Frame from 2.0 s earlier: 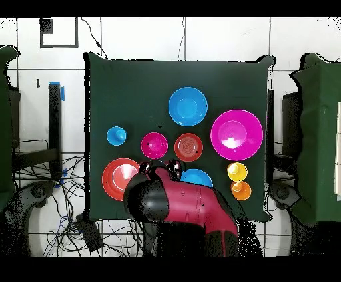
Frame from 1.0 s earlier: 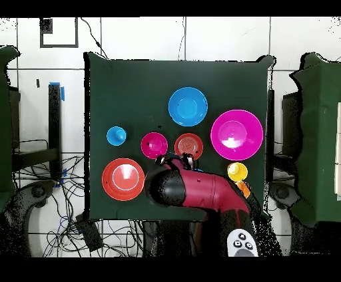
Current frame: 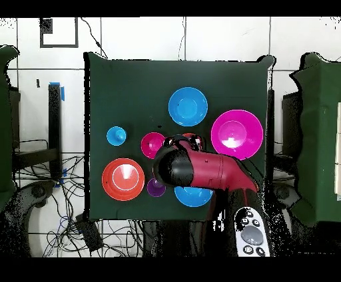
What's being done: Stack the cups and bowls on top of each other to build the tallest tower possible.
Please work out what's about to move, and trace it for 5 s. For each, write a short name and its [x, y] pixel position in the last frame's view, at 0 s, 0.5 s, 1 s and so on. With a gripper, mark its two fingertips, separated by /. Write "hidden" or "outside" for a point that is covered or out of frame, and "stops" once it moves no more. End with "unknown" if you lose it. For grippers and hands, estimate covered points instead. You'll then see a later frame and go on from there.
gripper: [181, 136]/[193, 136] [181, 136]/[193, 136] [176, 139]/[187, 138] [171, 138]/[182, 137] [169, 135]/[180, 134] [169, 131]/[181, 130] [169, 131]/[181, 130] [166, 142]/[177, 141] [167, 164]/[178, 163] [175, 171]/[185, 171] [177, 176]/[187, 176]

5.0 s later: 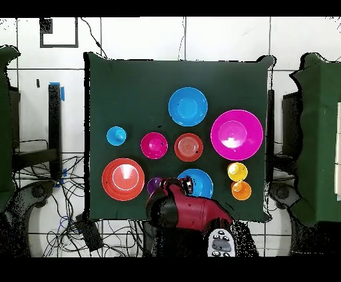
gripper: [177, 177]/[187, 177] [169, 193]/[179, 192] [165, 203]/[175, 203] [167, 204]/[178, 205] [165, 203]/[175, 205] [158, 212]/[168, 214] [154, 218]/[164, 220] stops

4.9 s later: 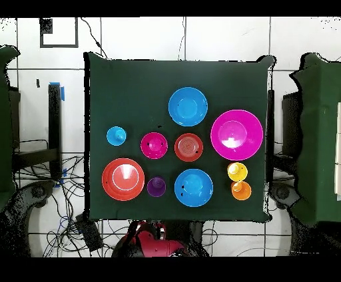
gripper: [151, 218]/[161, 220] [150, 219]/[160, 220] [148, 221]/[158, 222] [151, 220]/[160, 222] [153, 219]/[162, 221] [153, 219]/[162, 221] [155, 217]/[164, 220] [156, 214]/[165, 217] [157, 214]/[166, 216] [156, 210]/[165, 212] [156, 206]/[165, 209]

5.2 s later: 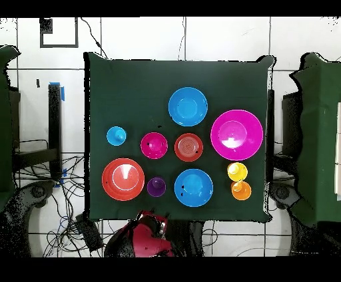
gripper: [157, 207]/[167, 211] [161, 216]/[170, 220] [162, 205]/[171, 209] [157, 194]/[167, 198] [154, 199]/[164, 202] [155, 202]/[164, 205] [156, 201]/[165, 204] [156, 196]/[165, 198] [154, 189]/[163, 192] [154, 186]/[164, 189] [161, 200]/[171, 205]

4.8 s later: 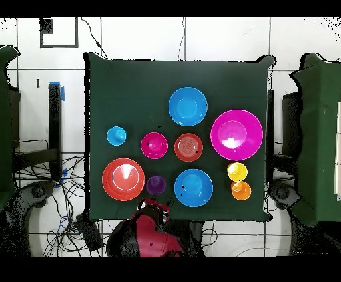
gripper: [159, 194]/[169, 198] [163, 203]/[172, 208] [161, 201]/[171, 206] [156, 192]/[166, 196] [154, 192]/[163, 196] [155, 191]/[165, 195] [156, 184]/[165, 188] [153, 180]/[162, 184] [151, 180]/[161, 183] stops

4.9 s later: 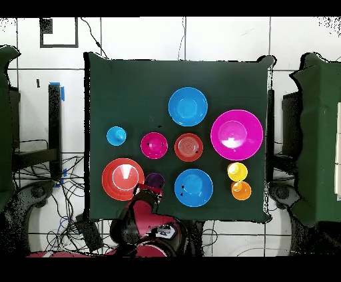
gripper: [151, 178]/[161, 180] [151, 177]/[161, 180] [153, 178]/[163, 181] [158, 179]/[168, 183] [163, 181]/[172, 186] [167, 184]/[177, 188] [166, 184]/[175, 188] [152, 192]/[162, 196] [155, 192]/[165, 197] [163, 182]/[173, 186] [161, 181]/[171, 186]

